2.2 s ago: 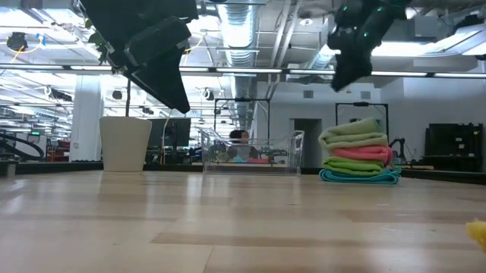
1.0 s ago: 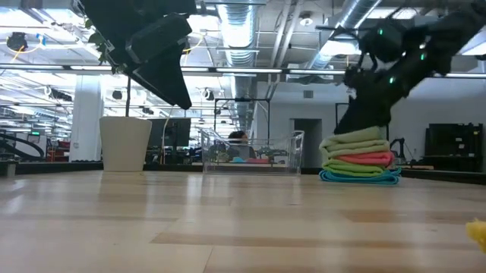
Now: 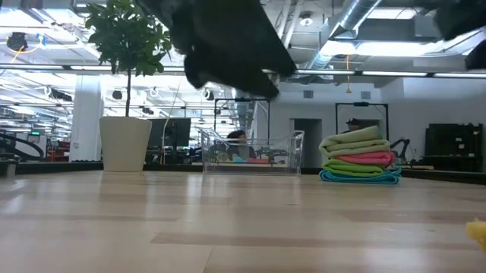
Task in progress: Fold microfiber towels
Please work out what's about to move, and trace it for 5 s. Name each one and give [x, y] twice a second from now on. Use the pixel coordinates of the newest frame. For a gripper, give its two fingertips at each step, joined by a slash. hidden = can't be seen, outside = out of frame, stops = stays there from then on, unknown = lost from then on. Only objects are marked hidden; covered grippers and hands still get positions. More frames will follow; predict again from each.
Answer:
yellow microfiber towel: [480, 235] [480, 235] [474, 243] [443, 240] [375, 221] [306, 202] [298, 196] [302, 197] [313, 188] [315, 140] [285, 140]
robot's left gripper: [279, 97]/[293, 79] [405, 151]/outside [461, 253]/outside [477, 271]/outside [210, 104]/[210, 104] [191, 66]/[191, 66] [199, 66]/[199, 66] [204, 68]/[204, 68] [205, 68]/[205, 68] outside outside
robot's right gripper: outside outside outside outside outside [478, 161]/[456, 157] outside/[484, 172] outside/[471, 180] outside [465, 72]/[462, 73] outside

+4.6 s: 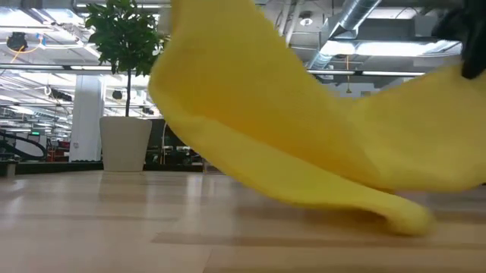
yellow microfiber towel: [315, 130] [277, 143] [220, 165] [230, 163] [239, 161] [292, 138] [254, 140] [232, 143] stops
robot's right gripper: [471, 77]/[468, 78] outside outside/[462, 129] [470, 181]/[439, 173] [479, 170]/[475, 169] [473, 54]/[471, 56] outside/[481, 131] outside/[458, 122] [422, 147]/[400, 143] [429, 182]/[409, 176] [430, 136]/[429, 136]

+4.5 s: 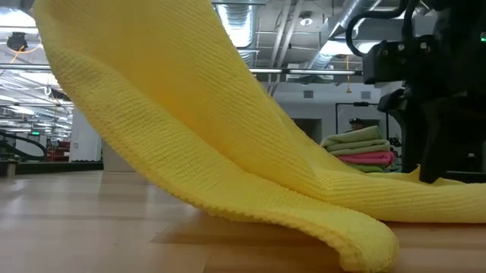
yellow microfiber towel: [237, 143] [234, 141] [231, 139] [228, 136] [216, 143] [219, 142] [225, 140] [226, 137] [228, 133] [205, 161] [197, 171]
robot's right gripper: [429, 182]/[409, 176] [430, 136]/[429, 136] outside outside outside/[447, 148] [459, 179]/[425, 168] [446, 170]/[443, 169] outside outside outside outside/[447, 163]

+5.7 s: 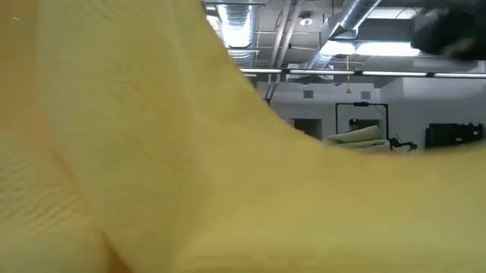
yellow microfiber towel: [205, 163] [222, 160] [240, 156] [254, 174] [259, 174] [259, 172] [251, 169] [243, 173] [246, 164] [245, 162] [245, 184]
robot's left gripper: outside outside outside [145, 43]/[145, 43] [170, 48]/[170, 48] [154, 43]/[154, 43] [151, 11]/[151, 11] [140, 25]/[140, 25] [107, 14]/[107, 14] outside [33, 58]/[9, 48]
robot's right gripper: outside outside outside [390, 82]/[390, 82] [384, 105]/[384, 105] [440, 117]/[440, 117] outside outside outside outside outside

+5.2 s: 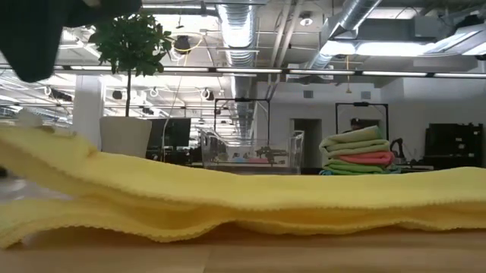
yellow microfiber towel: [247, 199] [247, 199] [247, 199] [247, 202] [247, 204] [248, 205] [249, 206] [253, 206] [265, 202] [277, 199] [280, 194]
robot's left gripper: [35, 77]/outside outside [207, 29]/[216, 7] [97, 168]/[95, 170] [86, 209]/[82, 217] [126, 132]/[123, 131] [142, 112]/[142, 111] [140, 163]/[140, 171] [147, 160]/[148, 168] [165, 151]/[166, 156] [166, 150]/[167, 155]
robot's right gripper: outside outside outside outside outside [484, 132]/[476, 131] [461, 162]/[448, 156] [476, 201]/[467, 196] [452, 154]/[452, 154] [388, 128]/[387, 130] [319, 106]/[319, 109]

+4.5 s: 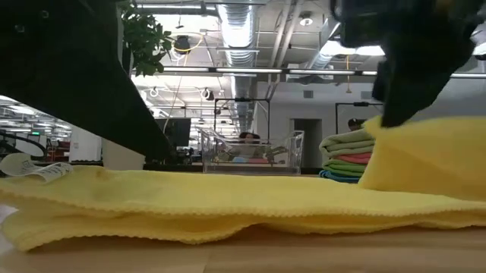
yellow microfiber towel: [277, 199] [280, 194] [281, 192] [279, 195] [276, 198] [272, 201] [270, 202] [270, 202] [288, 200] [302, 197] [311, 195]
robot's left gripper: [165, 151]/[166, 156] [166, 150]/[167, 155] [171, 146]/[173, 150] [176, 143]/[179, 146] [203, 98]/[212, 94] [198, 110]/[205, 106] [188, 119]/[194, 118] stops
robot's right gripper: [388, 128]/[387, 130] [319, 106]/[319, 109] [294, 103]/[295, 107] [290, 82]/[290, 100] [292, 70]/[294, 88] [266, 93]/[262, 107] [257, 140]/[253, 148] [277, 169]/[272, 170] [304, 187]/[302, 187] [315, 166]/[313, 165] [328, 161]/[324, 161]

